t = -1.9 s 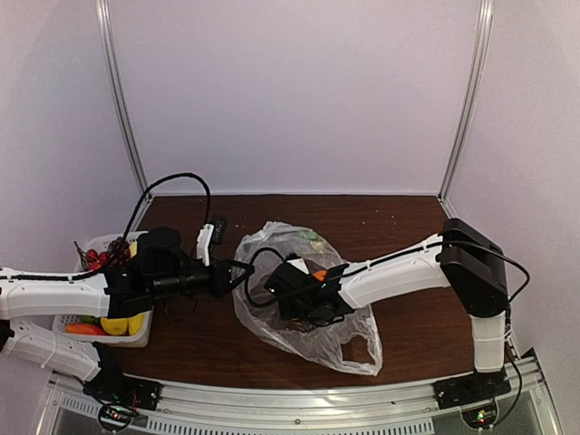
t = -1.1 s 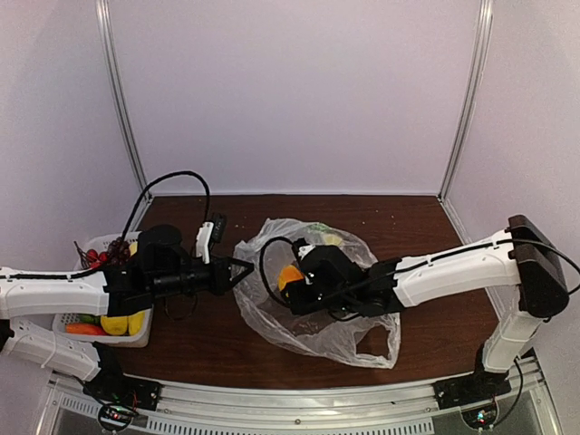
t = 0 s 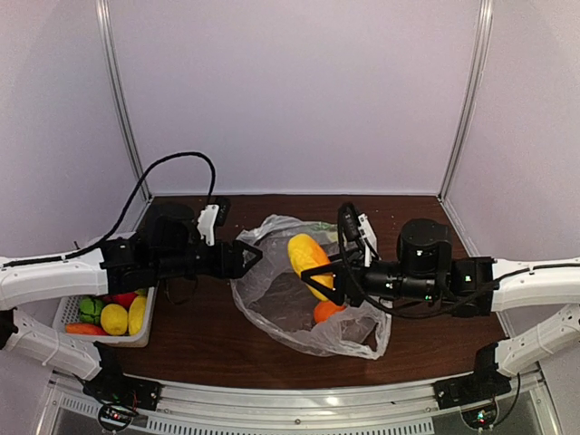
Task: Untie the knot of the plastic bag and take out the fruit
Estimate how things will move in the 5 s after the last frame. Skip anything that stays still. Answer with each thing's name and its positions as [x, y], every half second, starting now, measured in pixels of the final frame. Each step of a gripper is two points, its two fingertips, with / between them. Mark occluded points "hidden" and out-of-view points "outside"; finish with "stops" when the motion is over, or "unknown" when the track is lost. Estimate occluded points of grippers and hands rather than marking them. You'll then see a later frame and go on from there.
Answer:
yellow-orange mango: [312, 267] [314, 242] [306, 230] [304, 235] [304, 235] [278, 232] [206, 224] [152, 243] [126, 264] [121, 279] [122, 299]
robot's left gripper: [238, 251]/[261, 254] [239, 200]/[256, 202] [287, 217]/[301, 219] [297, 222]/[309, 221] [299, 222]/[307, 221] [291, 202]/[301, 202] [202, 204]/[216, 201] [135, 234]/[151, 229] [109, 255]/[125, 246] [108, 279]/[124, 270] [107, 280]/[128, 269]
robot's right gripper: [302, 275]/[315, 266] [303, 250]/[318, 240] [292, 241]/[309, 230] [291, 242]/[308, 231] [289, 244]/[312, 229] [301, 235]/[333, 218] [355, 211]/[396, 203] [389, 214]/[428, 212] [397, 220]/[435, 220] stops

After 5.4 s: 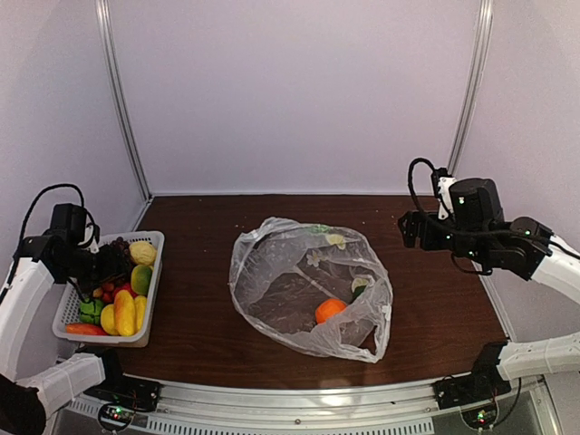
dark green avocado: [361, 295] [361, 295] [361, 295] [353, 292] [345, 288] [337, 284] [337, 284] hidden hidden hidden hidden
robot's left gripper: [105, 279]/[130, 266] [127, 229]/[146, 221] [208, 239]/[221, 245] [253, 250]/[264, 257] [259, 256]/[259, 256] [250, 262]/[250, 262] [245, 260]/[245, 260] stops
robot's right gripper: [400, 221]/[437, 221] [397, 216]/[427, 214] [377, 241]/[403, 233] [368, 270]/[385, 264] [372, 256]/[372, 256] [342, 235]/[347, 234] [327, 227]/[358, 215] [290, 275]/[317, 258] [287, 305]/[309, 289] [300, 312]/[324, 293] [314, 312]/[344, 290]

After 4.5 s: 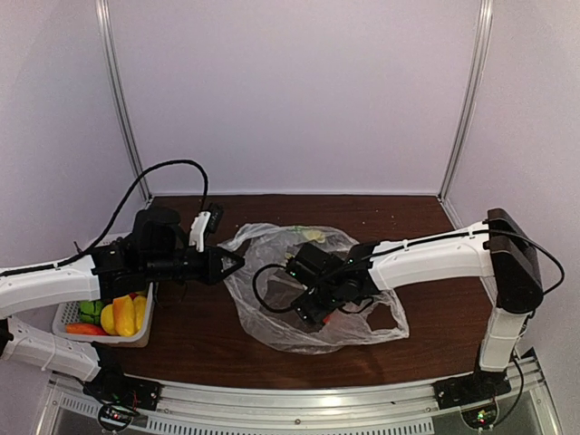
round orange: [322, 309] hidden hidden hidden hidden [316, 280] [320, 263] [325, 243] [329, 235] [326, 232] [322, 238]
robot's left gripper: [243, 261]/[243, 261] [243, 264]/[243, 264] [244, 264]/[244, 264] [243, 264]/[243, 264] [243, 264]/[243, 264] [247, 264]/[247, 264] [237, 252]/[251, 255] [215, 196]/[238, 198] [284, 218]/[299, 219] [303, 228]/[318, 224] [311, 230]/[324, 224]
robot's right gripper: [302, 312]/[327, 293] [316, 311]/[346, 289] [318, 316]/[349, 294] [318, 319]/[349, 298] [321, 316]/[345, 300] [297, 284]/[323, 271] [292, 276]/[313, 263] [308, 249]/[327, 233] [310, 242]/[334, 222] [305, 242]/[329, 219] [295, 241]/[322, 217]

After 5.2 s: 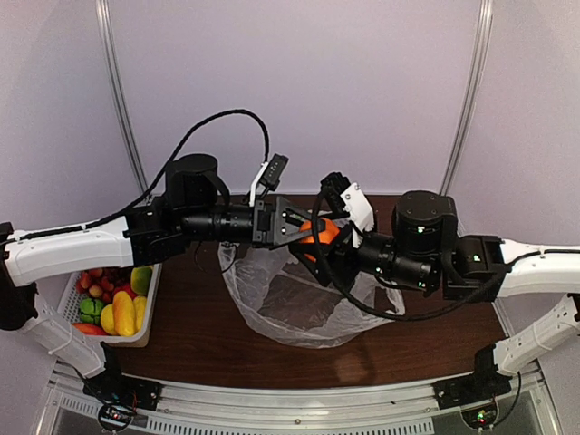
round orange: [320, 240] [320, 241] [316, 241] [246, 211] [164, 227] [115, 261] [102, 274] [98, 288] [89, 320] stops
robot's left gripper: [314, 231]/[324, 225] [316, 233]/[325, 228] [314, 230]/[324, 225] [262, 200]/[273, 193] [145, 223]/[160, 214] [103, 263]/[118, 249] [85, 274]/[101, 258] [81, 279]/[105, 255] [84, 258]/[110, 239] [144, 238]/[166, 233] [215, 238]/[225, 242]
robot's right gripper: [291, 246]/[318, 220] [291, 246]/[319, 220] [295, 243]/[331, 212] [322, 243]/[356, 214] [331, 245]/[368, 223] [341, 244]/[378, 225] [347, 241]/[385, 223] [346, 243]/[383, 225] [342, 247]/[379, 228] [335, 257]/[371, 237] [320, 271]/[353, 251]

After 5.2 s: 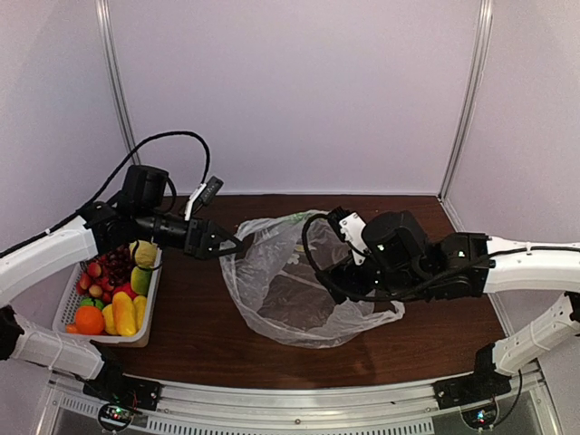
clear plastic bag: [306, 278] [308, 280] [310, 281] [312, 280] [315, 281] [317, 274] [317, 269] [318, 268] [319, 268] [323, 267] [326, 269]
dark green avocado: hidden hidden hidden hidden hidden hidden hidden hidden [329, 260] [340, 273] [344, 290]
robot's left gripper: [231, 242]/[243, 247] [260, 244]/[268, 248] [267, 243]/[267, 243] [260, 238]/[260, 238] [259, 251]/[259, 251] [259, 252]/[259, 252] [260, 254]/[260, 254] [261, 257]/[261, 257] [263, 258]/[263, 258] [258, 254]/[258, 254] [258, 260]/[258, 260]
robot's right gripper: [317, 275]/[349, 255] [311, 291]/[337, 271] [305, 300]/[328, 283] [336, 314]/[359, 300] [328, 296]/[357, 280] [326, 270]/[358, 259] [331, 264]/[362, 252] [329, 266]/[359, 254] [331, 264]/[346, 258] [329, 258]/[344, 250] [335, 283]/[362, 271]

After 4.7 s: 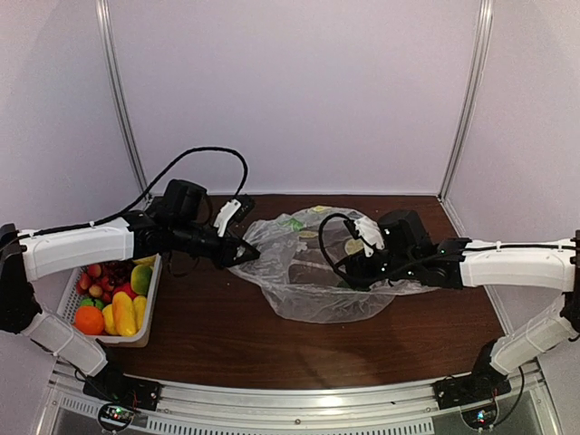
dark green avocado: [350, 285] [338, 294] hidden hidden hidden [317, 286] [319, 270] [327, 245] [329, 237] [324, 241] [321, 243]
robot's left gripper: [258, 255]/[258, 255] [260, 260]/[260, 260] [261, 261]/[261, 261] [261, 262]/[261, 262] [261, 262]/[261, 262] [260, 261]/[260, 261] [259, 259]/[259, 259] [231, 224]/[251, 239] [243, 220]/[258, 221] [284, 238]/[299, 233] [309, 241]/[322, 235]
robot's right gripper: [334, 268]/[352, 259] [332, 292]/[362, 277] [321, 291]/[352, 279] [320, 290]/[349, 279] [320, 285]/[342, 278] [311, 288]/[332, 277] [307, 284]/[328, 269] [318, 252]/[341, 239] [312, 250]/[335, 233] [295, 256]/[321, 233] [294, 258]/[322, 233]

